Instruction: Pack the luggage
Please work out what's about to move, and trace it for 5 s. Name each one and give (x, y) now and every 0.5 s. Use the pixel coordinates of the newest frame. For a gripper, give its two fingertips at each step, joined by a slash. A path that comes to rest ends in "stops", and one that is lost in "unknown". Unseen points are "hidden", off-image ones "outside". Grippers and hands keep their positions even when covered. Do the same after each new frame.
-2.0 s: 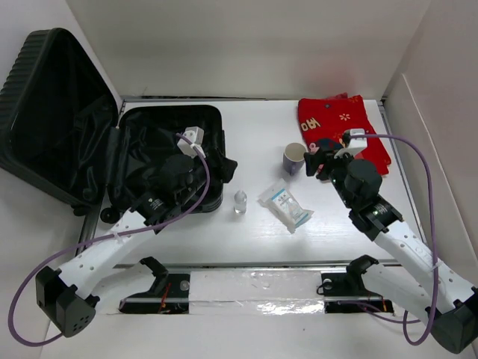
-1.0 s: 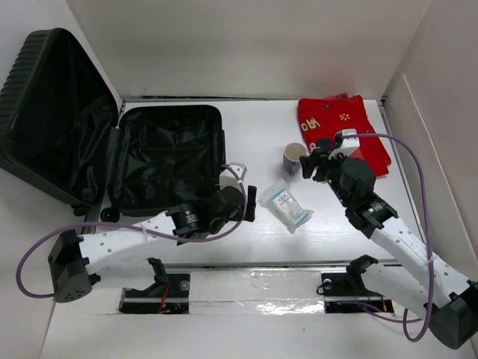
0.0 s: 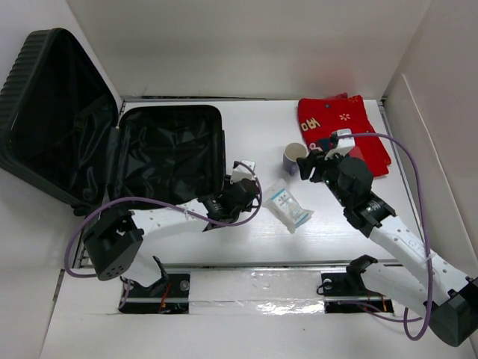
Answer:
small clear bottle: hidden (205, 162) hidden (175, 198) stops
white and blue plastic packet: (286, 206) (286, 206) (286, 206) (286, 206) (286, 206) (262, 200) (174, 166) (169, 167) stops
purple mug: (294, 158) (294, 158) (294, 158) (294, 158) (294, 158) (294, 158) (294, 158) (294, 158) (292, 156) (292, 156) (282, 151)
robot's left gripper: (236, 194)/(247, 196) (209, 168)/(222, 166) (169, 182)/(180, 175) (175, 167)/(193, 157) (197, 163)/(214, 161) (195, 162)/(211, 162) (163, 157)/(181, 158) (167, 160)/(188, 162) (169, 162)/(190, 164) stops
robot's right gripper: (299, 157)/(313, 154) (298, 157)/(312, 155) (297, 160)/(303, 159) (291, 190)/(308, 188) (285, 209)/(296, 207) (268, 201)/(268, 201) (183, 169)/(198, 161) (297, 151)/(307, 152) (304, 157)/(317, 159) (301, 146)/(314, 148) (305, 149)/(305, 149)

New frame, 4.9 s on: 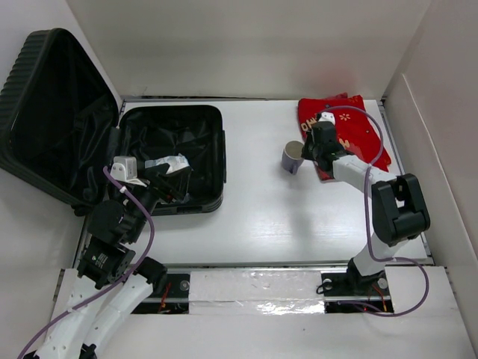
purple mug: (294, 156) (249, 136) (203, 121) (198, 121) (189, 134) (185, 146) (186, 150) stops
robot's left gripper: (169, 162)/(191, 165) (170, 162)/(191, 166) (170, 162)/(192, 165) (171, 162)/(193, 165) (171, 162)/(193, 165) (170, 162)/(192, 165) (173, 160)/(191, 162) (227, 158)/(229, 158) (298, 156)/(316, 159) (309, 171)/(325, 173) (321, 177)/(324, 177)
robot's right gripper: (305, 149)/(307, 149) (271, 133)/(271, 133) (205, 112)/(205, 112) (207, 113)/(207, 113) (198, 125)/(199, 125) (184, 143)/(197, 136) (204, 111)/(205, 110) (315, 128)/(315, 128) (338, 130)/(351, 132) (343, 133)/(356, 135) (337, 140)/(349, 142)

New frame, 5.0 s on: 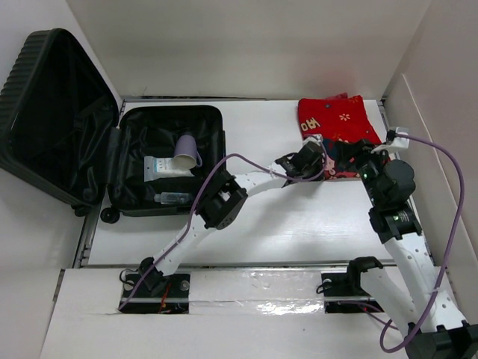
folded red cartoon garment: (342, 138) (323, 157) (316, 169) (311, 177) (311, 177) (311, 177) (311, 177) (298, 173) (230, 142) (186, 147) (174, 149)
robot's left gripper: (321, 177)/(324, 177) (287, 194)/(290, 194) (291, 214)/(293, 214) (272, 203)/(292, 207) (253, 178)/(272, 175) (262, 163)/(281, 161) (274, 161)/(281, 161) (268, 155)/(271, 155) (211, 107)/(214, 107) (136, 136)/(138, 135) (126, 138)/(128, 136)
robot's right gripper: (337, 140)/(349, 142) (342, 146)/(349, 148) (341, 160)/(355, 170) (319, 154)/(331, 163) (329, 130)/(347, 138) (307, 136)/(327, 139) (305, 139)/(325, 141) (312, 136)/(333, 137) (319, 137)/(339, 139) (317, 139)/(338, 140) (311, 143)/(331, 143)

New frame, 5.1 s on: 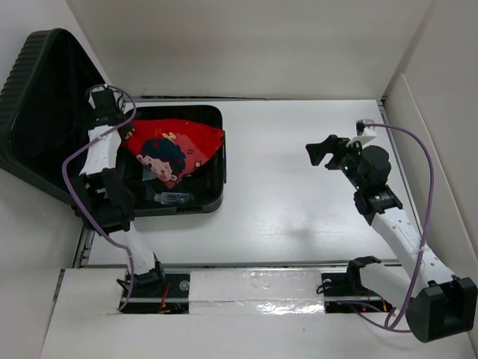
small clear bottle: (175, 198) (175, 198) (175, 198) (175, 198) (175, 198) (175, 198) (175, 198) (177, 198) (194, 191) hidden hidden
white and blue plastic packet: (169, 168) (169, 168) (169, 168) (169, 168) (169, 168) (169, 168) (169, 168) (170, 168) (188, 160) hidden hidden
folded red cartoon garment: (173, 149) (173, 147) (171, 150) (171, 150) (171, 150) (171, 150) (171, 150) (173, 149) (196, 143) hidden hidden
black hard-shell suitcase: (109, 133) (109, 133) (109, 133) (109, 133) (109, 133) (109, 133) (109, 132) (124, 130) (172, 127) (196, 144) (196, 144)
robot's left gripper: (124, 131)/(126, 129) (124, 130)/(140, 122) (125, 151)/(146, 138) (102, 148)/(104, 145) (55, 207)/(69, 177) (41, 182)/(52, 165) (52, 180)/(54, 177) (83, 170)/(86, 167) (135, 167)/(142, 166) (173, 161)/(194, 169) (127, 127)/(144, 115)
robot's right gripper: (307, 145)/(327, 145) (302, 147)/(323, 146) (304, 147)/(325, 146) (308, 150)/(308, 150) (300, 154)/(303, 153) (297, 153)/(301, 152) (297, 153)/(301, 152) (291, 157)/(295, 157) (283, 158)/(289, 157) (287, 156)/(291, 156) (288, 158)/(288, 158)

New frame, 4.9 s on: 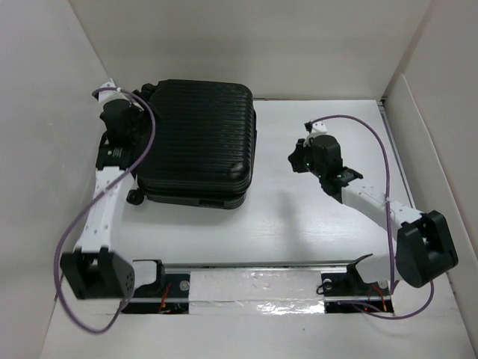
black hard-shell suitcase: (196, 144) (196, 144) (211, 149) (212, 147) (217, 149) (219, 148) (219, 148) (219, 148) (221, 150) (218, 151) (236, 157)
robot's left gripper: (134, 120)/(153, 108) (111, 156)/(123, 142) (141, 173)/(152, 161) (170, 196)/(179, 187) (182, 193)/(191, 186) (169, 173)/(181, 161) (126, 118)/(140, 95) (126, 111)/(144, 97) (157, 121)/(173, 110) (147, 156)/(158, 138) (167, 190)/(179, 176)
robot's right gripper: (289, 156)/(289, 156) (276, 156)/(277, 156) (264, 149)/(265, 149) (262, 115)/(263, 115) (280, 119)/(292, 118) (313, 153)/(313, 153) (296, 168)/(298, 168) (288, 174)/(290, 173) (280, 174)/(282, 174) (281, 145)/(282, 145) (286, 106)/(305, 104)

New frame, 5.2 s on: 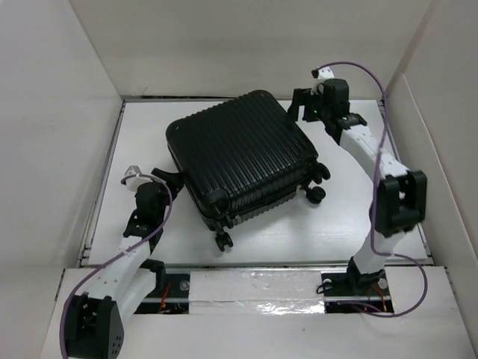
black hard-shell suitcase: (243, 160) (243, 160) (243, 160) (238, 154) (235, 150) (235, 149) (236, 149) (236, 149) (234, 148) (235, 145) (245, 143)
robot's left gripper: (168, 187)/(180, 174) (155, 134)/(166, 116) (159, 103)/(175, 89) (170, 134)/(183, 121) (166, 166)/(176, 150) (149, 114)/(159, 98) (252, 158)/(254, 159) (235, 216)/(242, 218) (243, 217)/(251, 219) (251, 210)/(260, 212) (253, 208)/(262, 209)
robot's right gripper: (290, 110)/(310, 108) (320, 160)/(320, 160) (303, 195)/(303, 195) (300, 173)/(300, 173) (296, 136)/(298, 136) (317, 146)/(318, 146) (298, 185)/(300, 184) (286, 185)/(292, 180) (281, 188)/(281, 188) (272, 204)/(272, 204) (262, 209)/(262, 209)

